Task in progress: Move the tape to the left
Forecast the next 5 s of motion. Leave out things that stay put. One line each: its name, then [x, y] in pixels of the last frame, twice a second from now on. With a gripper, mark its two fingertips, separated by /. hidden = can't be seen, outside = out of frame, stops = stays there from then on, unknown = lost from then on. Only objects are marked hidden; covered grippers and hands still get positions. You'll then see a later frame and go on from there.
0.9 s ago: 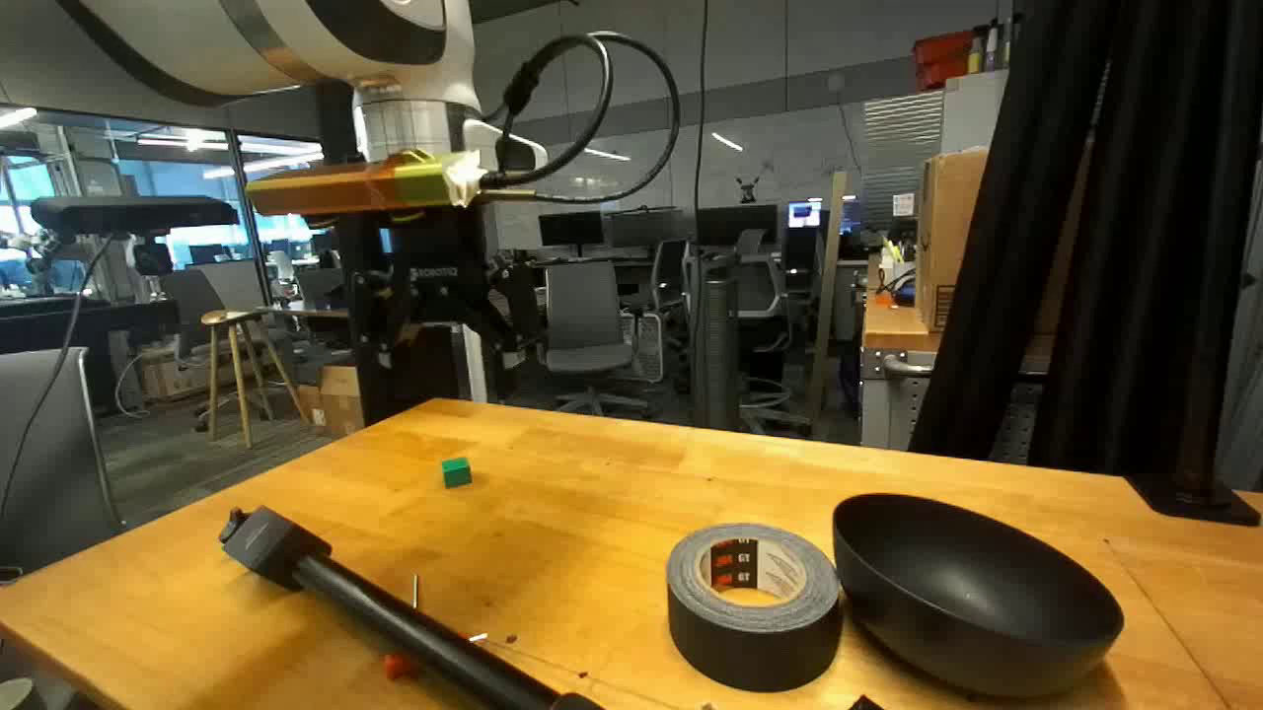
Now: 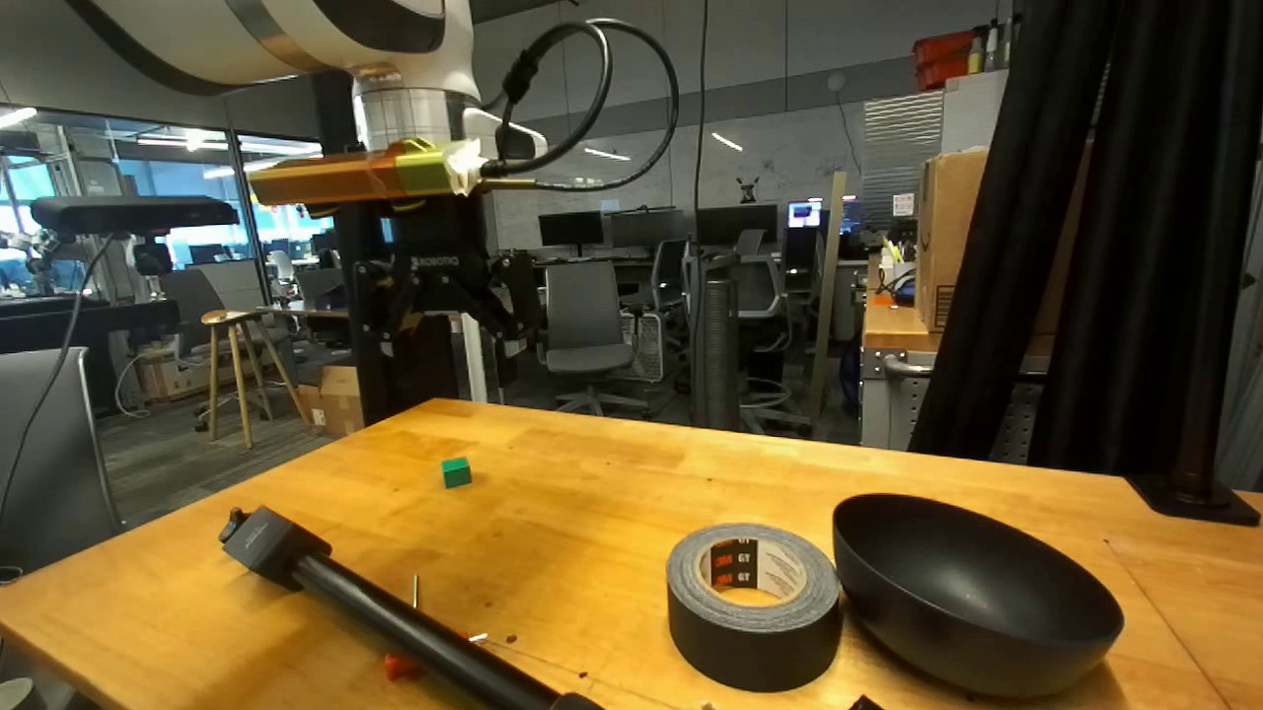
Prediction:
gripper: [508, 382]/[416, 382] [508, 384]/[415, 384] [581, 395]/[483, 392] [703, 399]/[588, 389] [730, 449]/[615, 437] [729, 489]/[616, 474] [712, 524]/[602, 509] [702, 551]/[594, 535] [713, 547]/[604, 530] [708, 554]/[599, 538] [704, 582]/[595, 564]

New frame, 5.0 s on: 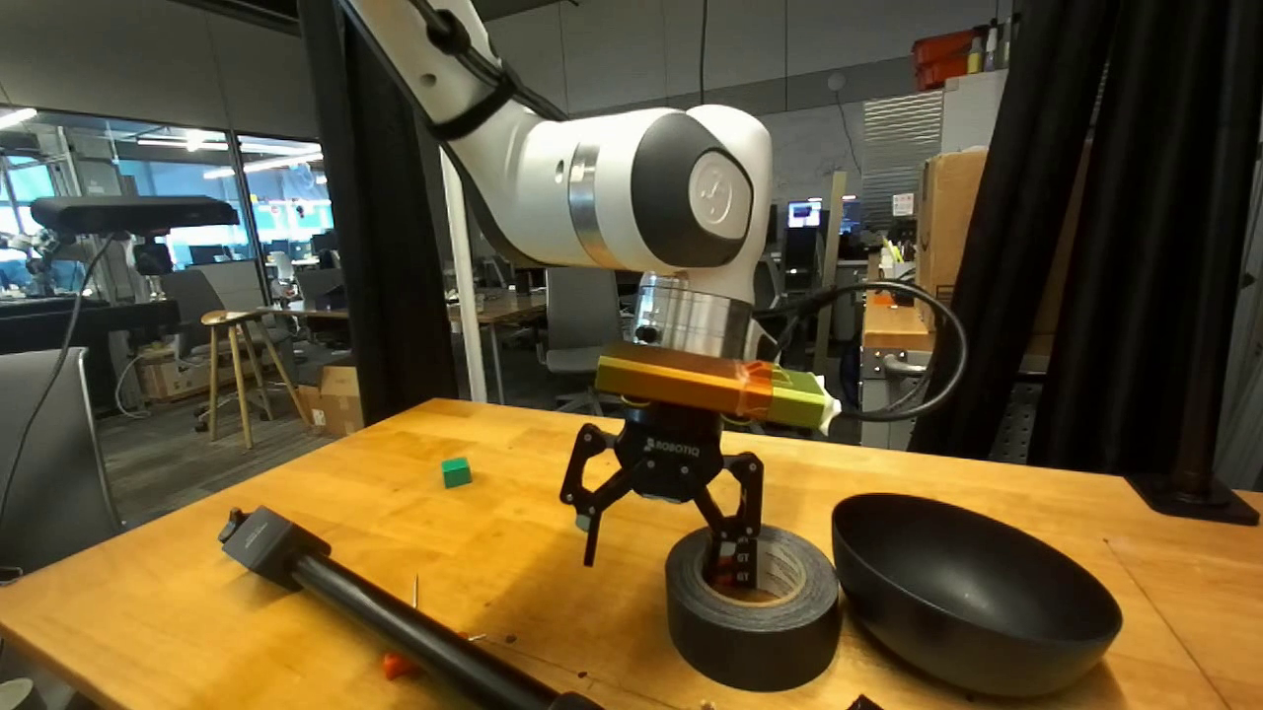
roll of black tape: [754, 607] [748, 607] [724, 609] [680, 591] [594, 566] [505, 556] [440, 546] stops
gripper: [704, 582]/[595, 564] [701, 592]/[604, 575] [676, 593]/[637, 586] [638, 576]/[601, 573] [557, 553]/[523, 554] [465, 544]/[431, 548] [395, 532]/[360, 539] [396, 532]/[361, 539] [396, 532]/[361, 539] [403, 534]/[357, 542] [429, 529]/[352, 543]

